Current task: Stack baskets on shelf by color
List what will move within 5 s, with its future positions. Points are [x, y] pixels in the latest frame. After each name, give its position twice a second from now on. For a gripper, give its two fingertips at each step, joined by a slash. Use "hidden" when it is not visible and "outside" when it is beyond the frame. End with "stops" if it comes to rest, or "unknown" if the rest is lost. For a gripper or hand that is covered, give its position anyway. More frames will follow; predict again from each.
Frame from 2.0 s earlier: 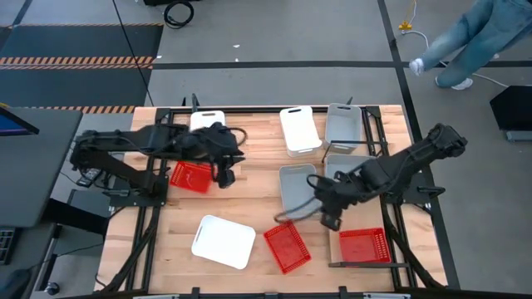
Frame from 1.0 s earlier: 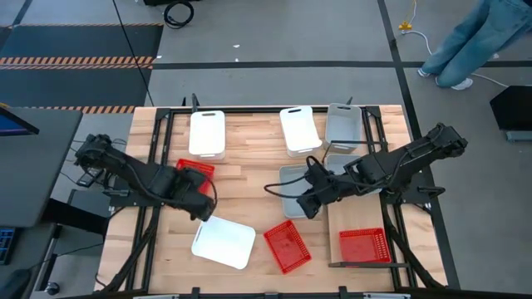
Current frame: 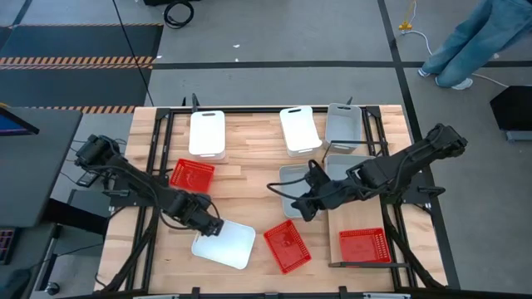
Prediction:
white plastic basket: [224, 242] [236, 220] [239, 208] [240, 201] [241, 193] [242, 187] [249, 186] [277, 191] [305, 196] [327, 206] [348, 215]
robot's left gripper: [201, 224]/[210, 228] [216, 207]/[217, 207] [224, 189]/[225, 189] [221, 171]/[221, 171] [224, 169]/[225, 169] [228, 160]/[230, 162] [230, 148]/[236, 155] [223, 135]/[228, 142] [217, 127]/[222, 135] stops
robot's right gripper: [292, 206]/[296, 202] [267, 203]/[272, 203] [263, 205]/[269, 205] [266, 196]/[272, 197] [262, 186]/[268, 187] [263, 191]/[268, 191] [268, 197]/[269, 197] [294, 194]/[295, 193] [333, 194]/[334, 194] [368, 203]/[369, 203] [376, 205]/[377, 205]

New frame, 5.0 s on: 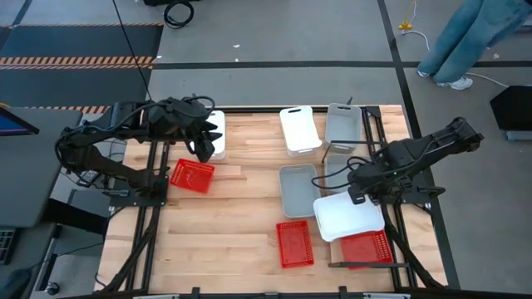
robot's left gripper: [217, 128]/[222, 135] [216, 128]/[221, 136] [217, 132]/[221, 140] [218, 140]/[222, 148] [223, 155]/[226, 164] [235, 172]/[239, 179] [236, 176]/[240, 183] [236, 176]/[240, 183] [236, 175]/[240, 183] [241, 178]/[245, 185] [245, 177]/[248, 185]
robot's right gripper: [376, 205]/[377, 205] [381, 207]/[381, 207] [384, 210]/[385, 210] [380, 211]/[390, 210] [347, 204]/[357, 203] [312, 217]/[319, 212] [315, 221]/[323, 215] [317, 224]/[325, 219] [317, 225]/[325, 221] [346, 233]/[356, 231] [350, 252]/[361, 250]

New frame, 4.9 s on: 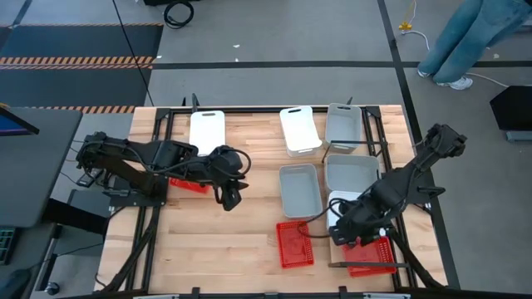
red mesh basket: [369, 257] [369, 257] [369, 256] [368, 255] [363, 253] [358, 250] stops
robot's left gripper: [245, 177]/[248, 185] [245, 179]/[248, 187] [245, 182]/[247, 190] [245, 182]/[247, 190] [245, 182]/[247, 190] [245, 182]/[247, 190] [245, 182]/[247, 190] [245, 182]/[247, 190] [245, 182]/[247, 190] [244, 185]/[247, 193] [244, 188]/[246, 196]
robot's right gripper: [351, 249]/[362, 247] [342, 252]/[353, 250] [336, 250]/[347, 249] [335, 247]/[345, 245] [331, 243]/[341, 242] [330, 236]/[340, 234] [331, 243]/[341, 239] [357, 241]/[367, 235] [368, 252]/[379, 248] [363, 246]/[374, 245] [365, 243]/[375, 241]

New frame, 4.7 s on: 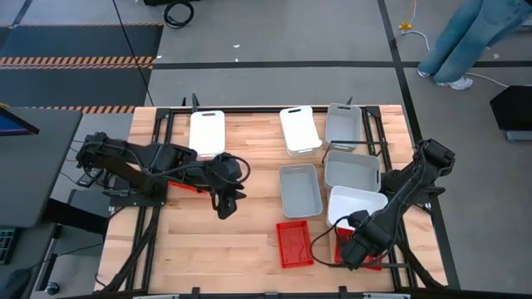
red mesh basket: [192, 176] [192, 176] [192, 176] [192, 176] [192, 176] [192, 176] [192, 176] [192, 176] [192, 176] [202, 181] [224, 183]
robot's left gripper: [244, 188]/[246, 196] [244, 188]/[246, 195] [245, 184]/[249, 191] [246, 179]/[250, 186] [218, 168]/[221, 176] [204, 172]/[210, 178] [203, 183]/[211, 188] [206, 174]/[218, 180] [208, 180]/[216, 186] [216, 191]/[217, 192] [233, 200]/[233, 200]
robot's right gripper: [362, 247]/[373, 245] [365, 241]/[376, 238] [365, 238]/[374, 233] [364, 235]/[373, 230] [330, 217]/[337, 211] [298, 198]/[304, 192] [298, 202]/[304, 196] [296, 202]/[302, 196] [295, 202]/[302, 196] [297, 202]/[304, 196] [298, 196]/[304, 191]

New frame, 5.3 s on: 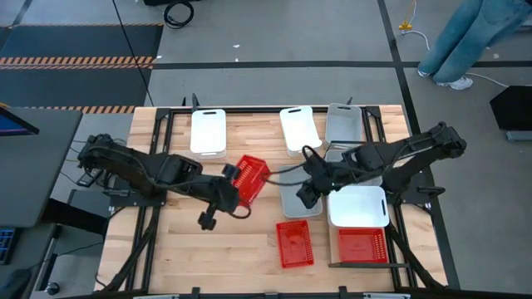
red mesh basket: [248, 181] [248, 199] [254, 195] [257, 194] [260, 192] [266, 192] [271, 194] [293, 194] [331, 209] [355, 222] [358, 230]
robot's left gripper: [239, 203]/[239, 203] [229, 215]/[229, 215] [237, 209]/[237, 209] [238, 208]/[238, 209] [242, 208]/[242, 208] [248, 204]/[246, 206] [251, 194]/[245, 202] [238, 179]/[235, 191] [246, 167]/[246, 177] [251, 163]/[252, 171] [251, 158]/[253, 166]
robot's right gripper: [297, 194]/[303, 189] [287, 180]/[293, 178] [276, 186]/[283, 185] [269, 193]/[277, 192] [272, 193]/[280, 191] [277, 191]/[280, 190] [283, 193]/[283, 193] [309, 194]/[310, 194] [357, 211]/[357, 211] [381, 221]/[383, 220] [387, 227]/[388, 226]

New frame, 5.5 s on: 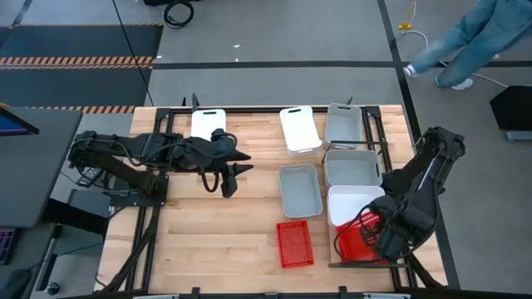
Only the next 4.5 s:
robot's left gripper: [251, 158]/[253, 166] [251, 158]/[253, 166] [251, 158]/[253, 166] [251, 161]/[253, 169] [251, 163]/[253, 171] [250, 164]/[252, 172] [235, 156]/[239, 162] [231, 153]/[235, 158] [227, 155]/[231, 160] [225, 159]/[230, 165]
robot's right gripper: [387, 233]/[390, 232] [385, 235]/[395, 232] [384, 238]/[394, 234] [381, 242]/[391, 238] [384, 243]/[389, 241] [383, 239]/[388, 237] [344, 217]/[350, 214] [315, 202]/[320, 194] [307, 214]/[311, 200] [305, 220]/[306, 207]

